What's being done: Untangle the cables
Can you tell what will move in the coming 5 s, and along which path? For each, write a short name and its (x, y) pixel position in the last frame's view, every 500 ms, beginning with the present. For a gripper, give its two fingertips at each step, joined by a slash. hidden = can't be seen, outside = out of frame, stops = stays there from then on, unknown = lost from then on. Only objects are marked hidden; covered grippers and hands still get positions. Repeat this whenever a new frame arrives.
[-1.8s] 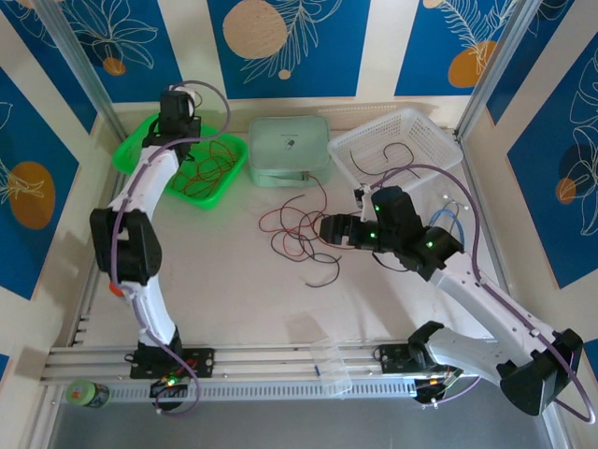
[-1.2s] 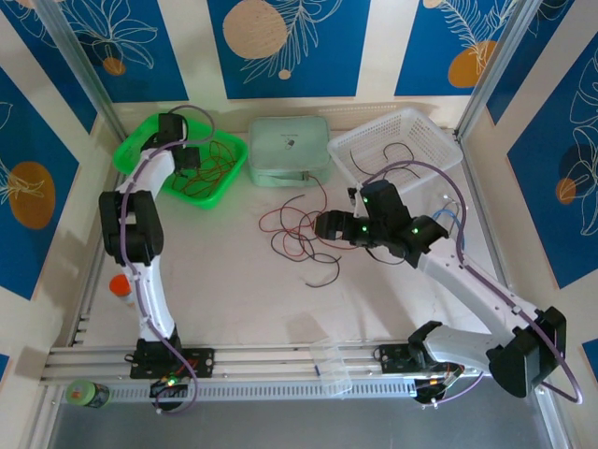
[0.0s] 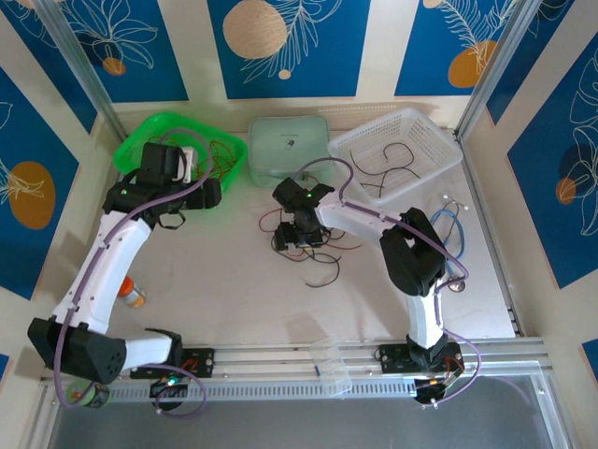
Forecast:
black cable: (317, 254) (317, 254) (317, 255) (318, 255) (335, 200) (341, 152) (360, 131) (390, 128) (380, 156) (373, 164) (374, 164)
black cable: (292, 234) (292, 234) (292, 234) (292, 233) (301, 225) (303, 232) stops
coiled black cable: (321, 224) (321, 224) (321, 224) (321, 224) (332, 224) stops
long red cable: (300, 224) (300, 224) (300, 224) (300, 224) (314, 221) (316, 225) stops
robot's left gripper: (185, 193)/(215, 191) (195, 207)/(223, 206) (199, 209)/(226, 208) (200, 208)/(227, 208) (222, 208)/(248, 211) (285, 199)/(306, 214) (280, 194)/(306, 209) (262, 202)/(289, 216) (261, 206)/(287, 219) (272, 216)/(297, 227) (282, 234)/(301, 237)
robot's right gripper: (285, 248)/(306, 246) (315, 272)/(335, 270) (327, 273)/(346, 274) (338, 271)/(338, 271) (351, 185)/(351, 185) (360, 124)/(360, 124) (404, 89)/(404, 89) (420, 105)/(420, 105) (393, 160)/(403, 163) (389, 143)/(414, 149) (383, 167)/(410, 172)

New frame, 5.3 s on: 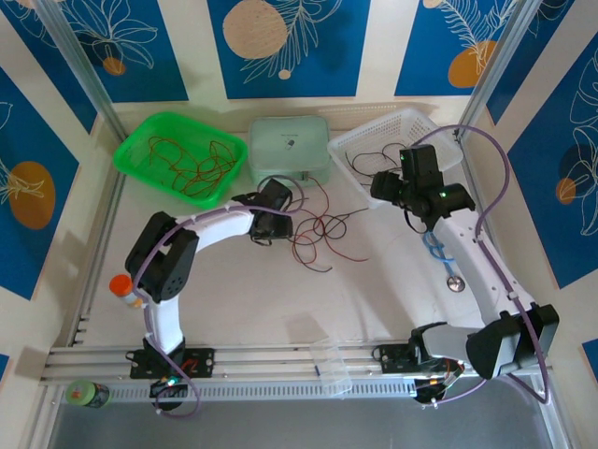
black cable: (304, 236) (304, 236) (304, 236) (302, 228) (301, 232) (299, 239) (298, 236) (296, 237) (303, 247) (315, 261) (327, 275)
long red cable: (315, 227) (314, 227) (312, 227) (313, 207) (314, 194) (317, 178) (319, 162) (315, 146) (288, 124) (247, 97) (207, 71)
robot's left gripper: (269, 233)/(286, 232) (269, 228)/(280, 227) (270, 230)/(270, 230) (283, 200)/(283, 200) (298, 168)/(299, 168) (299, 140)/(299, 140) (301, 125)/(301, 125) (299, 121)/(299, 121) (227, 66)/(227, 66) (169, 41)/(170, 41) outside
robot's right gripper: (382, 185)/(408, 191) (381, 194)/(406, 200) (382, 198)/(406, 204) (355, 227)/(378, 232) (324, 227)/(339, 235) (320, 230)/(331, 242) (290, 243)/(309, 227) (288, 203)/(293, 200) (316, 233)/(316, 233) (336, 249)/(336, 249) (339, 255)/(339, 254)

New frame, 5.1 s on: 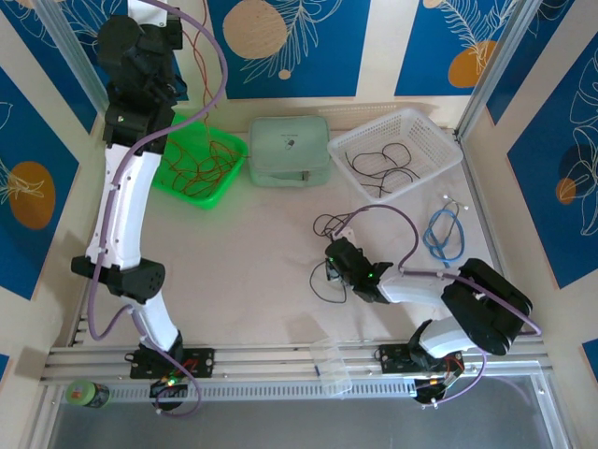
black cable: (330, 278) (328, 279) (329, 268) (338, 237) (355, 203) (372, 170) (378, 159) (377, 165) (384, 168) stops
long red cable: (199, 65) (186, 85) (179, 134) (174, 158) stops
robot's left gripper: outside (149, 11)/(150, 12) (178, 116)/(178, 116) (176, 159)/(176, 159) (174, 176)/(182, 172) (161, 138)/(189, 129) (158, 126)/(192, 120) (174, 153)/(210, 152) (246, 188)/(275, 197) (253, 187)/(284, 195) (237, 192)/(269, 199)
robot's right gripper: (338, 255)/(338, 255) (337, 256)/(337, 256) (333, 237)/(333, 237) (385, 154)/(385, 154) (404, 92)/(404, 92) (412, 85)/(412, 85) (398, 126)/(398, 126) (388, 150)/(402, 155) (392, 142)/(415, 150) (346, 206)/(372, 208) (322, 235)/(342, 237)

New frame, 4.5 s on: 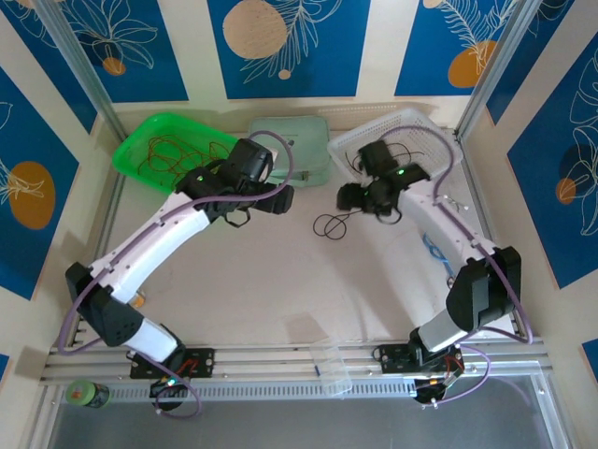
coiled black cable: (335, 224) (335, 224) (335, 224) (332, 220) (332, 217) (342, 180) (374, 143) (394, 156) (392, 164) stops
robot's left gripper: (253, 187)/(284, 195) (237, 192)/(269, 199) (233, 193)/(266, 201) (233, 193)/(265, 200) (232, 194)/(265, 200) (232, 194)/(265, 200) (230, 192)/(262, 198) (213, 195)/(251, 201) (192, 187)/(233, 192) (156, 220)/(191, 216) (173, 217)/(206, 217)
robot's right gripper: (347, 204)/(373, 207) (322, 235)/(343, 237) (324, 233)/(335, 234) (316, 212)/(335, 215) (331, 220)/(331, 220) (330, 188)/(330, 188) (391, 116)/(391, 116) (394, 153)/(394, 153) (390, 148)/(414, 159) (403, 215)/(430, 221) (398, 211)/(422, 214)

